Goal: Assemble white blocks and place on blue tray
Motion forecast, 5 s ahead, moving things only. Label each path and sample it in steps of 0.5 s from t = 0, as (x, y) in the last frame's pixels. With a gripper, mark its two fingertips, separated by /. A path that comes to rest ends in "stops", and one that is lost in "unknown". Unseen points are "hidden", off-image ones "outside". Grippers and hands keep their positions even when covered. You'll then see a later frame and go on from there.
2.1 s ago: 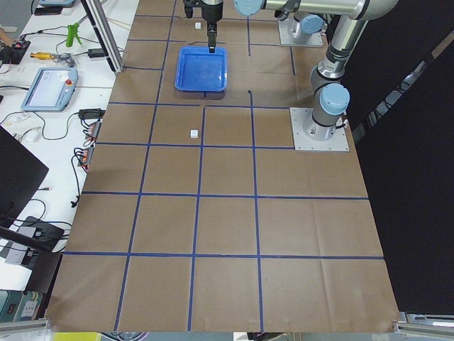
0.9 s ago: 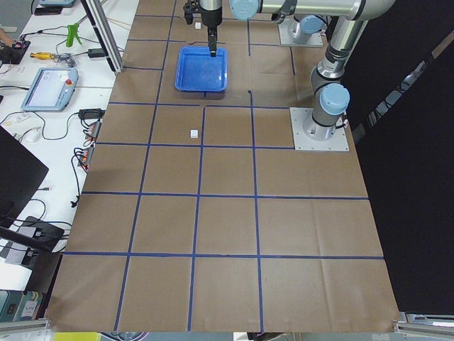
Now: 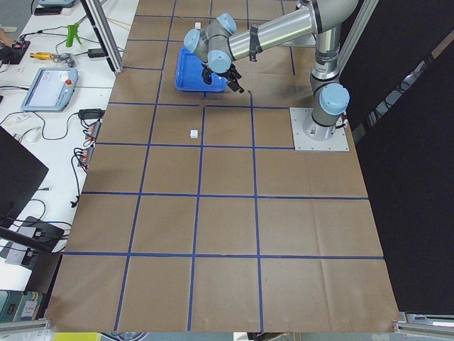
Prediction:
small white block: (194, 134) (194, 134) (194, 134) (194, 134) (194, 134) (194, 134) (194, 134) (193, 133) (192, 131) (195, 111) (198, 92)
right gripper: (235, 90)/(243, 91) (229, 97)/(238, 98) (220, 104)/(231, 105) (207, 111)/(221, 111) (194, 118)/(212, 117) (184, 125)/(203, 123) (183, 130)/(202, 130) (185, 132)/(199, 132) (188, 130)/(196, 130) (191, 111)/(199, 111) (194, 91)/(203, 91)

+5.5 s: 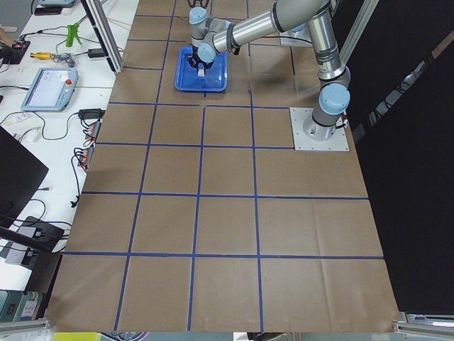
small white block: hidden hidden hidden (206, 38) (206, 43) (206, 52) (206, 61) (206, 66) stops
right gripper: (197, 72)/(206, 72) (196, 68)/(208, 69) (195, 65)/(211, 66) (199, 53)/(218, 53) (204, 47)/(220, 45) (210, 45)/(220, 43) (216, 44)/(220, 40) stops
left gripper: (195, 16)/(202, 16) (197, 16)/(204, 16) (199, 17)/(206, 17) (201, 31)/(209, 31) (202, 42)/(210, 42) (202, 51)/(210, 51) (202, 59)/(210, 59) (202, 64)/(210, 64) stops

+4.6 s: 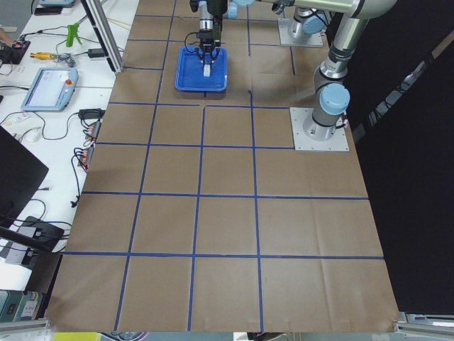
left gripper: (204, 66)/(211, 66) (202, 65)/(213, 65) (202, 65)/(214, 65) (202, 65)/(214, 65) (202, 65)/(214, 65) (202, 65)/(214, 65) (199, 55)/(212, 56) (195, 44)/(210, 46) outside outside outside

